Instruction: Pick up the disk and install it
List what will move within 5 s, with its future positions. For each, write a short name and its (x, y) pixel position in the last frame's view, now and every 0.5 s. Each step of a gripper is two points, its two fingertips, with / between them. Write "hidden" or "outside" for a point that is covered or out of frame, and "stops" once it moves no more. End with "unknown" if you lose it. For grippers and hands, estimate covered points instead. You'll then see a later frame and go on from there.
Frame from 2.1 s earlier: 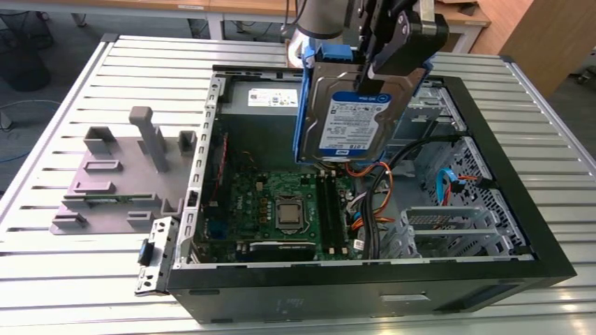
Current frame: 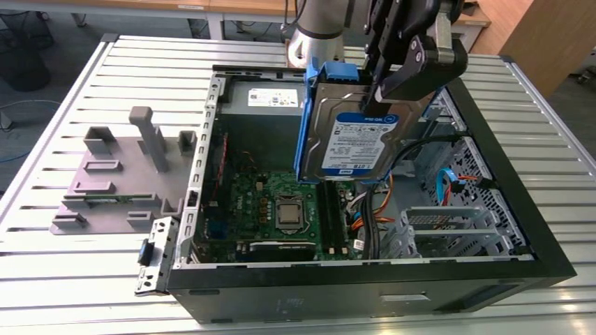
hard disk in blue caddy: (362, 126) (362, 126) (362, 125) (362, 124) (362, 124) (363, 127) (365, 131) (367, 135) stops
black robot gripper: (374, 114)/(372, 103) (374, 114)/(372, 103) (375, 114)/(372, 103) (375, 114)/(372, 102) (375, 114)/(372, 102) (376, 117)/(374, 105) (378, 122)/(375, 110) (380, 126)/(377, 114) (381, 129)/(378, 117) stops

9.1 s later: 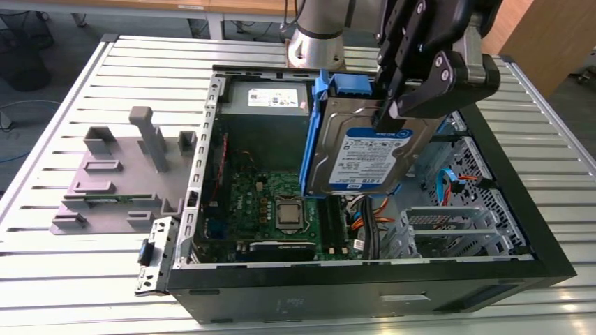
hard disk in blue caddy: (375, 138) (376, 143) (377, 147) (378, 148) (379, 149) (383, 149) (387, 148) (391, 148) (395, 148) (398, 148) (400, 148)
black robot gripper: (389, 131)/(386, 119) (390, 137)/(388, 125) (391, 141)/(389, 129) (392, 142)/(390, 130) (394, 143)/(391, 131) (398, 143)/(395, 131) (403, 143)/(399, 131) (407, 143)/(404, 131) (411, 143)/(407, 131) (413, 143)/(410, 131) (416, 143)/(413, 131)

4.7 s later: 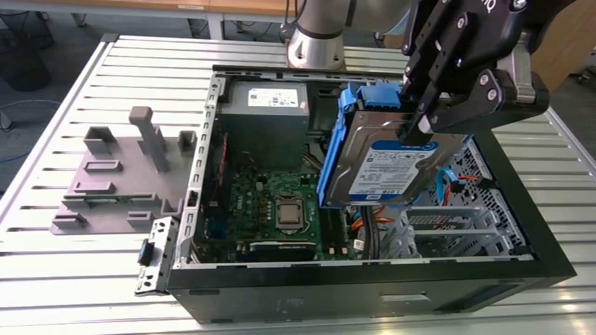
hard disk in blue caddy: (399, 148) (401, 148) (404, 148) (407, 148) (411, 148) (414, 148) (418, 148) (422, 148) (427, 148) (434, 148) (440, 148)
black robot gripper: (414, 143)/(411, 131) (418, 143)/(414, 131) (420, 143)/(417, 131) (423, 143)/(419, 131) (427, 143)/(423, 131) (432, 143)/(428, 131) (437, 143)/(432, 131) (441, 143)/(437, 131) (448, 143)/(443, 131) (455, 144)/(451, 131) (462, 144)/(457, 132)

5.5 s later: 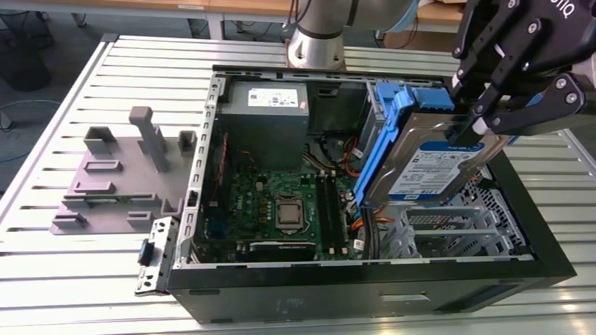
hard disk in blue caddy: (442, 148) (444, 153) (449, 157) (460, 159) (470, 161) (480, 163) (485, 166) (489, 169) (495, 171) (498, 173) (499, 175)
black robot gripper: (464, 144)/(459, 132) (466, 149)/(461, 137) (472, 153)/(468, 141) (485, 155)/(480, 143) (497, 158)/(491, 145) (508, 159)/(503, 147) (515, 162)/(509, 150) (519, 165)/(513, 153) (526, 168)/(520, 156) (529, 171)/(523, 159) (530, 173)/(524, 161)

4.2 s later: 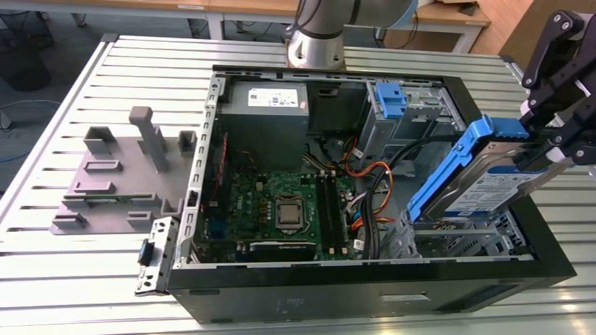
hard disk in blue caddy: (497, 172) (498, 174) (499, 176) (498, 177) (497, 177) (496, 177) (495, 177) (495, 178) (494, 178) (492, 180) (490, 182)
black robot gripper: (529, 169)/(522, 157) (530, 172)/(523, 160) (530, 174)/(524, 162) (530, 175)/(523, 163) (528, 175)/(522, 163) (526, 175)/(521, 163) (526, 175)/(520, 163) (525, 176)/(520, 164) (524, 177)/(519, 165) (523, 178)/(517, 166) (520, 180)/(514, 168)

